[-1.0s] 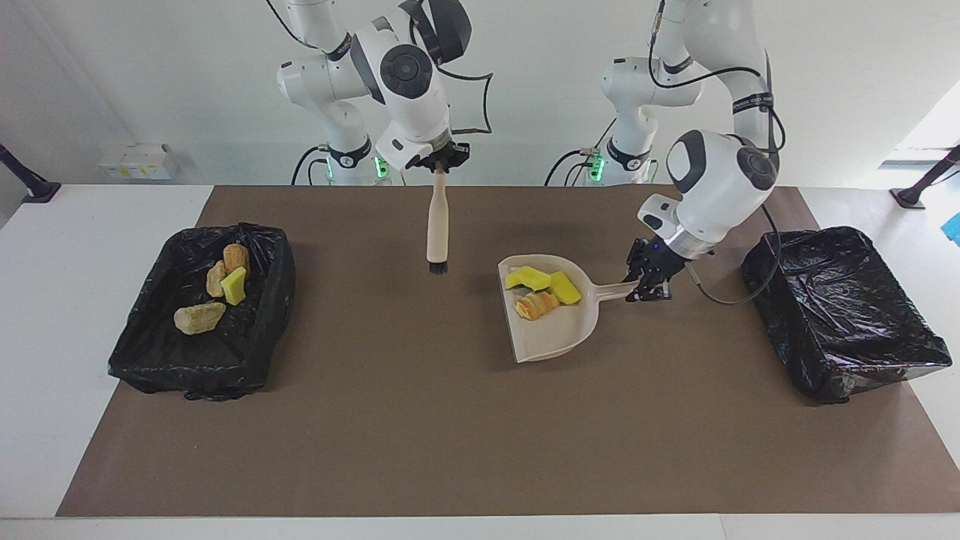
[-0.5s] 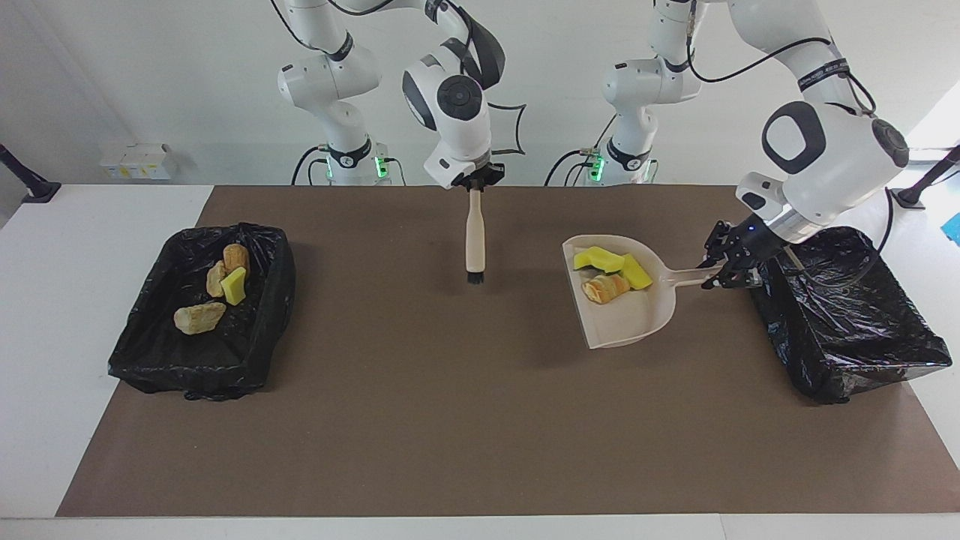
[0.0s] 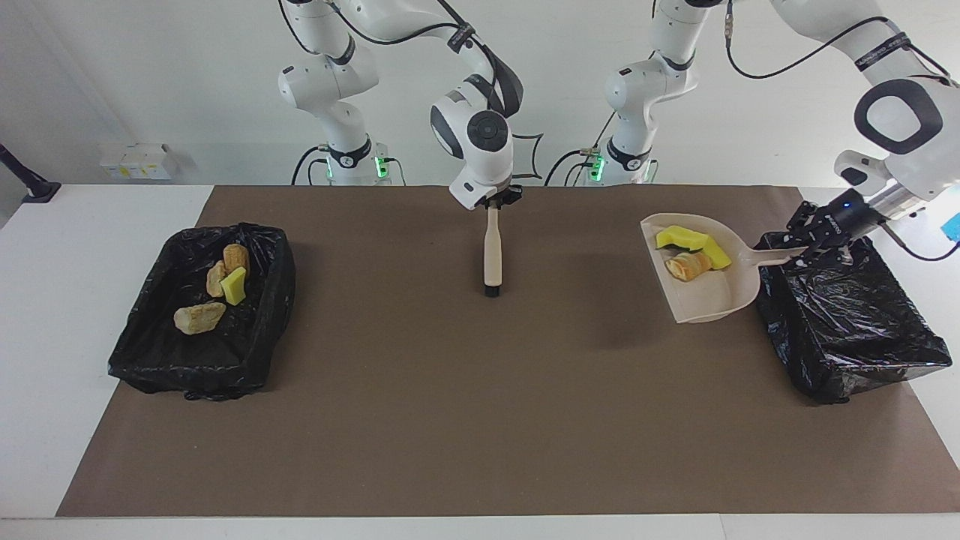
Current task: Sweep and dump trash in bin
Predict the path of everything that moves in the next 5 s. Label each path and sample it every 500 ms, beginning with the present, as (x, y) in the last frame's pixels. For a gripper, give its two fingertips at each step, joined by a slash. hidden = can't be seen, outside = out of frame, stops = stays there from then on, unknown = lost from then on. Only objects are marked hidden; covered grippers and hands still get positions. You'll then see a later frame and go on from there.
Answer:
beige dustpan: (705, 267) (784, 244) (839, 244) (877, 266) (904, 273) (927, 265) (940, 254) (917, 254) (841, 267) (755, 297) (687, 335)
yellow sponge piece: (681, 237) (756, 219) (808, 219) (837, 242) (835, 264) (836, 277) stops
yellow sponge piece: (715, 252) (791, 229) (849, 225) (885, 243) (886, 261) (886, 271) (892, 294) (895, 310) stops
orange-brown pastry: (689, 266) (766, 244) (821, 243) (855, 266) (847, 290) (844, 303) stops
robot's left gripper: (778, 254)/(785, 267) (858, 223)/(867, 235) (926, 209)/(936, 221) outside outside outside outside outside (931, 198)/(944, 212) (827, 232)/(841, 244) (739, 261)/(755, 271)
robot's right gripper: (488, 206)/(498, 207) (485, 207)/(495, 207) (479, 210)/(498, 210) (466, 219)/(503, 218) (396, 240)/(440, 244) (309, 238)/(359, 242) (215, 184)/(268, 190) (190, 159)/(244, 163) (193, 167)/(247, 171) stops

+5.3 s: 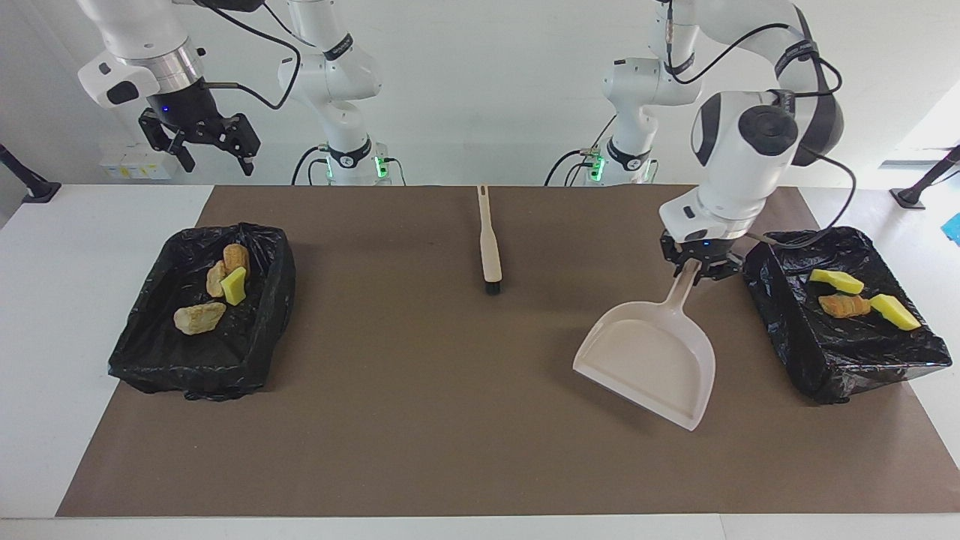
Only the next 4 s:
beige dustpan: (650, 355) (579, 374) (508, 375) (496, 372) stops
robot's left gripper: (681, 275)/(697, 282) (581, 296)/(597, 299) (509, 303)/(524, 305) (493, 302)/(522, 303) (534, 298)/(578, 296) (629, 299)/(676, 298) (715, 255)/(766, 259) (720, 213)/(771, 216) (721, 193)/(773, 197)

